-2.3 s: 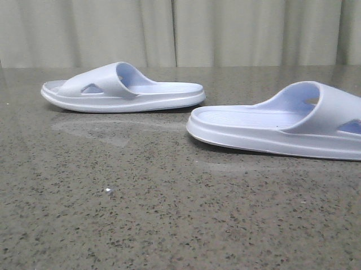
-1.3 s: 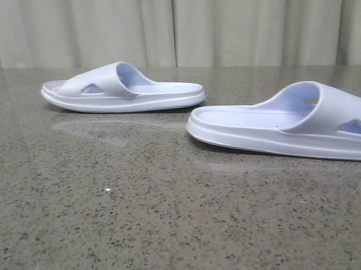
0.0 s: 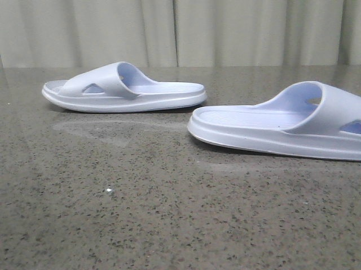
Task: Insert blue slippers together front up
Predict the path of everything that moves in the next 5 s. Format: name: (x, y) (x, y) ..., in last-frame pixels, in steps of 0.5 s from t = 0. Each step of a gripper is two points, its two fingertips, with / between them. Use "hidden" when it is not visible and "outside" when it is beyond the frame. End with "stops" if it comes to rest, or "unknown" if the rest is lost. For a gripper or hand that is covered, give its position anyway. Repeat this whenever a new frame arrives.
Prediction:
pale blue slipper: (123, 91) (123, 91) (123, 91) (123, 91) (123, 91) (123, 91) (123, 91) (124, 90) (98, 59) (92, 47) (98, 44)
pale blue slipper: (302, 124) (302, 124) (302, 124) (298, 124) (296, 125) (295, 125) (295, 125) (294, 124) (292, 81) (272, 20) (248, 17)
robot's left gripper: outside outside outside outside outside (26, 73)/(47, 52) (49, 99)/(67, 82) (66, 87)/(67, 85) (17, 34)/(18, 32) (7, 28)/(9, 25) (13, 10)/(14, 7)

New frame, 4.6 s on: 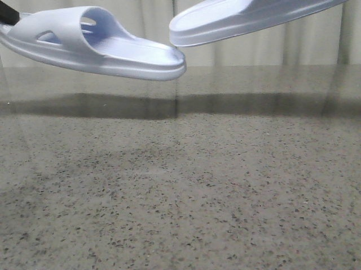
pale blue slipper: (92, 46) (100, 43) (104, 53) (112, 66) (124, 74) (136, 80) (138, 87) (134, 95) stops
pale blue slipper: (267, 7) (243, 19) (235, 35) (213, 53) (205, 58) (202, 60) (197, 66) (190, 75) (188, 74) stops
robot's left gripper: (9, 23)/(10, 21) (17, 19)/(18, 16) (24, 42)/(25, 39) (31, 45)/(31, 42) (57, 73)/(58, 71) (70, 72)/(71, 70) (63, 75)/(64, 73) (60, 80)/(68, 66) (43, 5)/outside outside outside
robot's right gripper: outside outside (321, 21)/(324, 24) (302, 40)/(304, 43) (250, 81)/(252, 83) (236, 55)/(243, 67) (326, 21)/(333, 37) (329, 11)/(335, 28) (334, 6)/(336, 11) outside outside

